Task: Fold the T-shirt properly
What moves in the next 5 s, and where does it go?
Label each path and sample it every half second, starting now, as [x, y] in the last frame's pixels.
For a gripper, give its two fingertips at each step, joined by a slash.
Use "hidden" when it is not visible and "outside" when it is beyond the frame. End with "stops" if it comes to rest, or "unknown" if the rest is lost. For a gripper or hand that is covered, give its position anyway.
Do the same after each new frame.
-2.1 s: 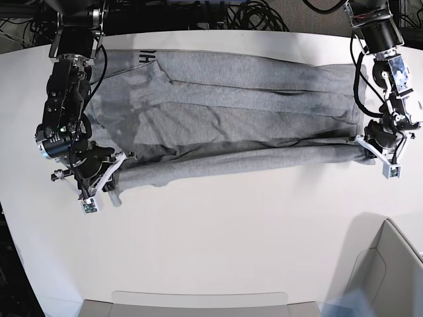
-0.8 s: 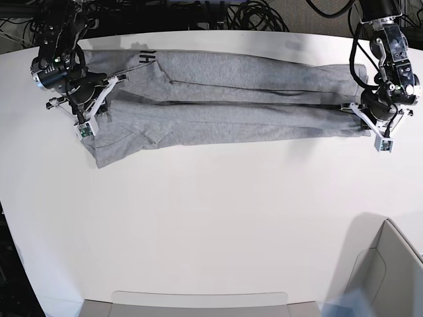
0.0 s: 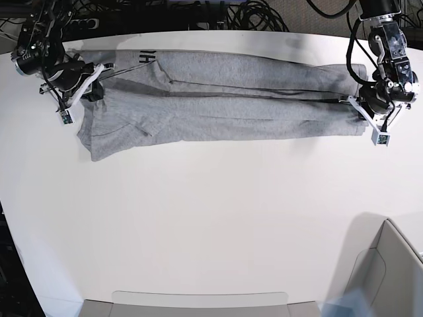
grey T-shirt with black lettering: [216, 98] [215, 96] [214, 94] [214, 94] [214, 94] [214, 94] [214, 94] [214, 94] [227, 96] [245, 98] [233, 97]
robot's left gripper: [358, 113]/[357, 113] [360, 114]/[358, 113] [356, 101]/[354, 100] [364, 108]/[352, 105] [371, 101]/[357, 97] [370, 98]/[357, 95] [360, 99]/[348, 98] [347, 100]/[345, 100] [379, 98]/[377, 98] [398, 116]/[396, 116] [353, 124]/[351, 123]
robot's right gripper: [98, 98]/[97, 98] [98, 90]/[97, 90] [91, 80]/[90, 80] [101, 75]/[84, 80] [100, 78]/[83, 82] [100, 80]/[83, 85] [100, 80]/[82, 85] [99, 83]/[82, 87] [98, 99]/[81, 103] [102, 107]/[85, 111] [103, 110]/[85, 114]

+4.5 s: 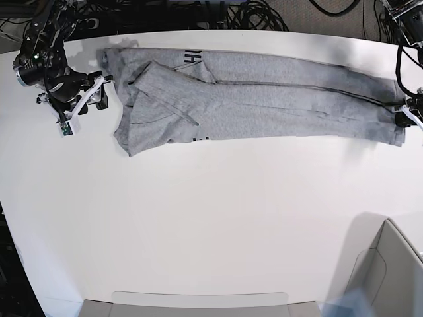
grey T-shirt with black lettering: [246, 98] [234, 97] [222, 97] [216, 96] stops
robot's left gripper: [397, 117]/[395, 116] [357, 123]/[355, 122] [299, 111]/[297, 109] [277, 102]/[275, 101] [271, 110]/[269, 108] [265, 120]/[263, 118] [260, 114]/[254, 108] [262, 122]/[257, 117] [316, 123]/[316, 123] [302, 110]/[301, 110] [268, 88]/[268, 88]

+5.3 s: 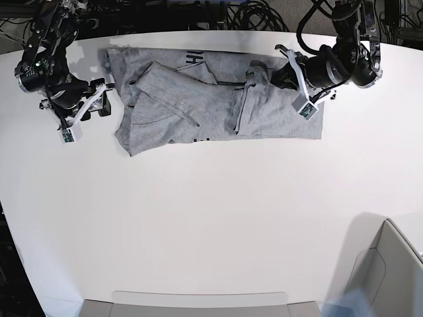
grey T-shirt with black lettering: [213, 96] [213, 96] [213, 96] [213, 96] [213, 96] [215, 96] [217, 96] [219, 96] [214, 97] [165, 117] [167, 122]
robot's left gripper: [273, 78]/[273, 78] [247, 62]/[247, 62] [271, 84]/[271, 84] [254, 73]/[254, 73] [259, 77]/[259, 76] [259, 76]/[259, 76] [259, 76]/[259, 76] [259, 77]/[259, 76] [259, 77]/[258, 77] [259, 84]/[259, 84] [291, 95]/[291, 95]
robot's right gripper: [105, 113]/[88, 117] [104, 117]/[86, 120] [103, 121]/[86, 124] [104, 126]/[86, 129] [94, 107]/[77, 110] [126, 107]/[115, 108] [156, 107]/[144, 108] [169, 107]/[157, 108] [168, 105]/[165, 105] [105, 132]/[102, 132] [123, 148]/[119, 149]

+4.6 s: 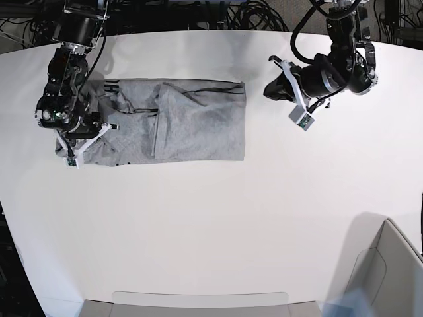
grey T-shirt with black lettering: [153, 122] [171, 122] [188, 123] [197, 124] [200, 125] [202, 124] stops
robot's left gripper: [265, 89]/[265, 89] [292, 95]/[291, 95] [292, 87]/[292, 86] [295, 87]/[295, 87] [295, 82]/[295, 81] [323, 84]/[323, 84] [273, 102]/[273, 102] [223, 114]/[223, 114] [206, 94]/[206, 94] [274, 111]/[274, 111] [198, 113]/[198, 113]
robot's right gripper: [97, 135]/[94, 135] [132, 149]/[128, 149] [179, 141]/[175, 143] [197, 141]/[194, 144] [224, 131]/[213, 143] [260, 137]/[246, 151] [131, 168]/[130, 168] [98, 135]/[98, 135] [101, 133]/[101, 133] [100, 135]/[100, 135] [84, 134]/[84, 134]

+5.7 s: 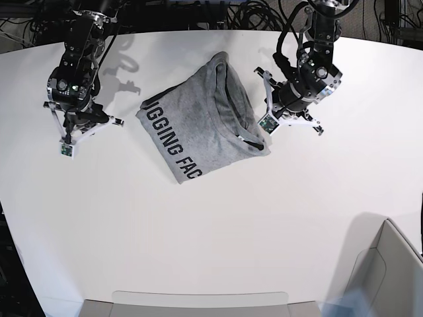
grey T-shirt with black lettering: [203, 122] [205, 122] [214, 120] [222, 121] [216, 127] [215, 131] [218, 134] [231, 136] [251, 137] [270, 139] [282, 157]
robot's left gripper: [268, 115]/[268, 115] [200, 98]/[200, 98] [264, 114]/[264, 113] [248, 98]/[247, 98] [245, 91]/[245, 91] [260, 140]/[259, 140] [282, 171]/[282, 171] [234, 106]/[234, 106] [285, 129]/[285, 129] [292, 150]/[292, 150] [271, 121]/[271, 121]
robot's right gripper: [86, 131]/[86, 131] [105, 139]/[105, 139] [107, 139]/[107, 139] [137, 155]/[137, 155] [179, 155]/[179, 155] [188, 105]/[188, 105] [112, 162]/[112, 162] [83, 146]/[83, 146] [83, 145]/[83, 145] stops

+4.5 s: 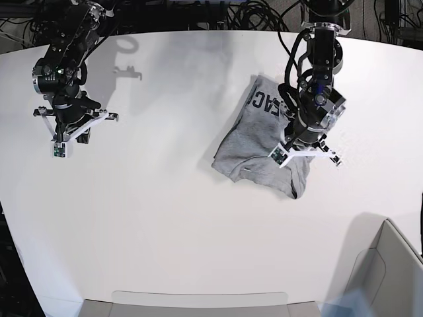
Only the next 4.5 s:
grey T-shirt with black lettering: [270, 139] [282, 157] [322, 168] [339, 164] stops
robot's left gripper: [292, 150]/[292, 150] [271, 121]/[271, 121] [318, 142]/[318, 142] [343, 150]/[343, 150] [381, 159]/[381, 159] [386, 81]/[386, 81] [388, 18]/[388, 18] outside outside outside
robot's right gripper: [83, 142]/[83, 142] [83, 142]/[83, 142] [83, 142]/[83, 142] [86, 148]/[86, 148] [115, 134]/[115, 134] [113, 50]/[113, 50] [121, 2]/[121, 2] outside outside [97, 1]/[97, 1]

